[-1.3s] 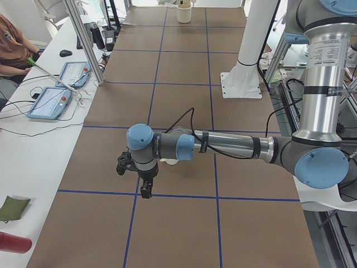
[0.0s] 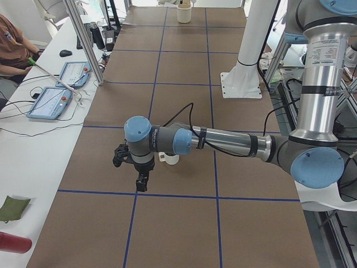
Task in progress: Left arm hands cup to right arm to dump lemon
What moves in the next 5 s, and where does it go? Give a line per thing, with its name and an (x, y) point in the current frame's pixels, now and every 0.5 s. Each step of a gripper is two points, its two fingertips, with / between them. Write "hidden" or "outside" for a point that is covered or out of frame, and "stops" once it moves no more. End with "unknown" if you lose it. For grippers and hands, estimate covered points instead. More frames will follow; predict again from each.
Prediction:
white mug: (171, 156) (171, 156) (171, 156) (171, 156) (171, 156) (168, 152) (158, 131) (148, 110) (146, 94) (146, 79) (146, 67)
robot's left gripper: (144, 189)/(150, 170) (138, 173)/(146, 156) (152, 165)/(157, 148) (163, 164)/(166, 148) (169, 164)/(171, 151) (170, 162)/(171, 158) (166, 146)/(166, 145) (150, 114)/(150, 113) (149, 90)/(149, 90) (151, 76)/(151, 75) (150, 67)/(150, 67)
robot's right gripper: (183, 3)/outside (183, 3)/outside (182, 3)/outside (182, 3)/outside (182, 3)/outside (180, 2)/outside (177, 2)/outside (168, 4)/(167, 0) (157, 15)/(154, 10) (156, 34)/(152, 29) (164, 49)/(159, 44)

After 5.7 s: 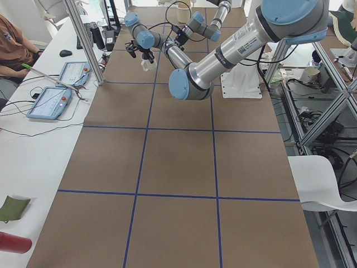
white mug: (148, 63) (155, 60) (162, 58) (165, 56) (167, 55) (167, 55) (167, 55) (167, 45) (167, 34) (166, 22) (172, 16)
robot's left gripper: (153, 63)/(153, 62) (161, 59)/(161, 59) (166, 58)/(165, 58) (168, 56)/(168, 56) (170, 55)/(169, 54) (170, 54)/(170, 54) (171, 54)/(168, 50) (166, 54)/(160, 45) (155, 54)/(149, 46) stops
robot's right gripper: (172, 58)/(166, 52) (172, 59)/(166, 52) (172, 59)/(166, 52) (172, 59)/(166, 53) (172, 59)/(166, 53) (172, 59)/(166, 53) (172, 59)/(166, 53) (171, 58)/(166, 52) (168, 49)/(164, 42) (169, 29)/(168, 22) (175, 21)/(175, 16)

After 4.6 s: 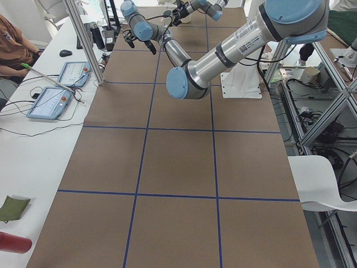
white mug: (166, 20) (174, 15) (182, 9) (187, 5) (188, 4) (187, 4) (186, 3) (185, 3) stops
robot's left gripper: (155, 54)/(148, 46) (155, 53)/(148, 44) (155, 52)/(148, 43) (155, 49)/(149, 40) (154, 48)/(148, 38) stops
robot's right gripper: (171, 26)/(169, 19) (177, 20)/(177, 16) (186, 14)/(185, 14) (191, 7)/(191, 9) (191, 4)/(192, 9) (190, 2)/(191, 9) (187, 1)/(189, 9) outside/(188, 8) outside/(185, 6) outside/(184, 5) outside/(186, 3)

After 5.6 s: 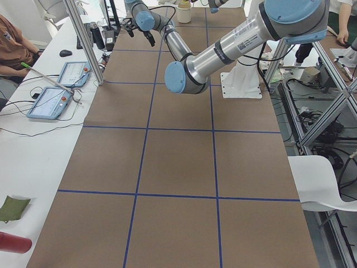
white mug: (184, 1) hidden hidden hidden hidden hidden hidden hidden hidden (138, 3) (142, 14)
robot's left gripper: (153, 46)/(147, 37) (153, 46)/(147, 36) (153, 46)/(147, 36) (153, 46)/(147, 37) (153, 46)/(147, 37) (153, 47)/(147, 37) (153, 48)/(147, 38) (153, 48)/(147, 39) (150, 50)/(144, 40) (146, 51)/(140, 40) (143, 52)/(138, 42)
robot's right gripper: outside outside outside outside outside outside outside outside outside (139, 6)/(140, 2) (138, 29)/(138, 22)

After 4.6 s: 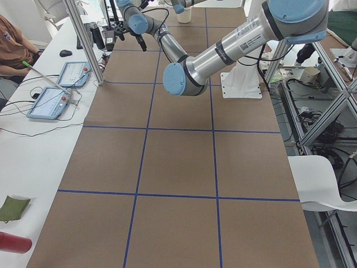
white mug: (138, 3) (143, 18) (148, 34) (152, 45) (154, 49) stops
robot's left gripper: (145, 51)/(140, 41) (143, 52)/(138, 42) (144, 53)/(139, 42) (144, 53)/(140, 42) (146, 54)/(143, 43) (150, 54)/(147, 43) (152, 53)/(149, 43) (155, 54)/(152, 44) (158, 54)/(155, 46) (158, 54)/(156, 48) (158, 53)/(157, 50)
robot's right gripper: (138, 11)/(138, 7) (139, 34)/(139, 27) (147, 46)/(146, 37) (155, 54)/(153, 45) (157, 57)/(156, 48) stops

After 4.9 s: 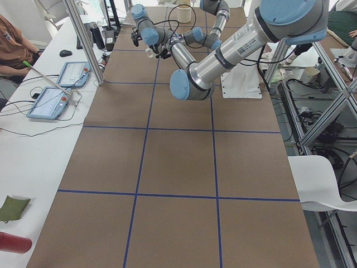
white mug: (154, 50) (148, 51) (142, 51) (136, 52) (126, 75) (116, 101) (131, 119) (147, 136) (158, 147) (161, 150) (163, 153)
robot's left gripper: (158, 54)/(157, 50) (158, 51)/(157, 51) (156, 51)/(155, 50) (140, 52)/(140, 52) (123, 73)/(123, 72) (117, 103)/(117, 102) (132, 130)/(132, 130) (150, 145)/(150, 145) (161, 151)/(161, 151) (164, 156)/(165, 149) (158, 154)/(162, 140)
robot's right gripper: (157, 57)/(155, 48) (157, 57)/(155, 47) (157, 57)/(156, 47) (157, 57)/(155, 47) (152, 53)/(150, 43) (145, 39)/(143, 33) (148, 21)/(148, 17) (156, 11)/(156, 5) (164, 6)/(164, 0) (167, 5)/outside (168, 2)/outside

